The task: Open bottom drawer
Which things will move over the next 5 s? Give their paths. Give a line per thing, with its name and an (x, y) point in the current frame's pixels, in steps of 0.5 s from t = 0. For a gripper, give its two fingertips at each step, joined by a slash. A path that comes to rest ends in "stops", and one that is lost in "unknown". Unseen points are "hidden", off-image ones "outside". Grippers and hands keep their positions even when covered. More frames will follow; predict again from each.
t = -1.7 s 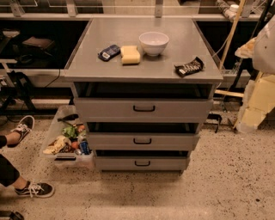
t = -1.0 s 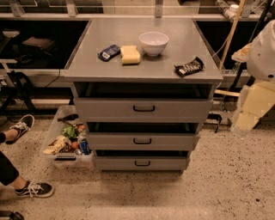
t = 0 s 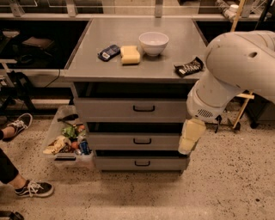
robot gripper: (183, 153)/(189, 98) (170, 159)/(178, 110) (158, 165)/(167, 123) (150, 169)/(160, 132) (149, 171)/(161, 134) (158, 173)/(167, 138) (169, 174)/(172, 138) (167, 178)/(171, 143) (160, 187)/(166, 154) (159, 191)/(165, 157) (159, 189)/(165, 157)

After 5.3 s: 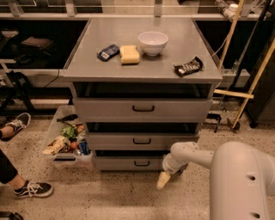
robot gripper: (159, 188)/(165, 156) (159, 184)/(165, 153) (156, 182)/(162, 152) (153, 180)/(160, 152) (154, 179)/(161, 152) (153, 178)/(161, 153) (153, 178)/(161, 154) (154, 172)/(159, 158) (156, 168)/(158, 159) (156, 168)/(158, 159) (156, 170)/(159, 161)

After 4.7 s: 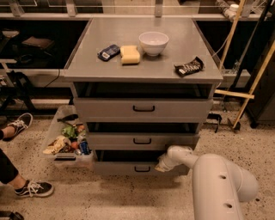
grey drawer with black handle: (142, 155) (142, 157) (142, 159) (142, 162) (142, 164) (143, 165) (142, 167) (142, 169) (142, 170) stops
robot gripper: (156, 168)/(159, 160) (157, 171)/(159, 162) (157, 173)/(159, 165) (158, 178)/(160, 170) (159, 181)/(160, 174) (159, 183)/(160, 175) (159, 185)/(160, 178) (159, 188)/(160, 181) (159, 190)/(160, 183) (160, 192)/(161, 185) (160, 193)/(161, 186)

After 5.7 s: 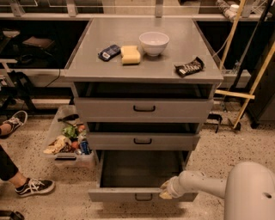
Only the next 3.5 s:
grey drawer with black handle: (143, 174) (143, 175) (143, 176) (143, 177) (143, 178) stops
robot gripper: (160, 195)/(161, 187) (160, 197)/(161, 189) (160, 199)/(161, 191) (160, 201)/(161, 193) (160, 202)/(161, 195) (161, 204)/(161, 196) (160, 205)/(162, 196) (160, 207)/(162, 196)

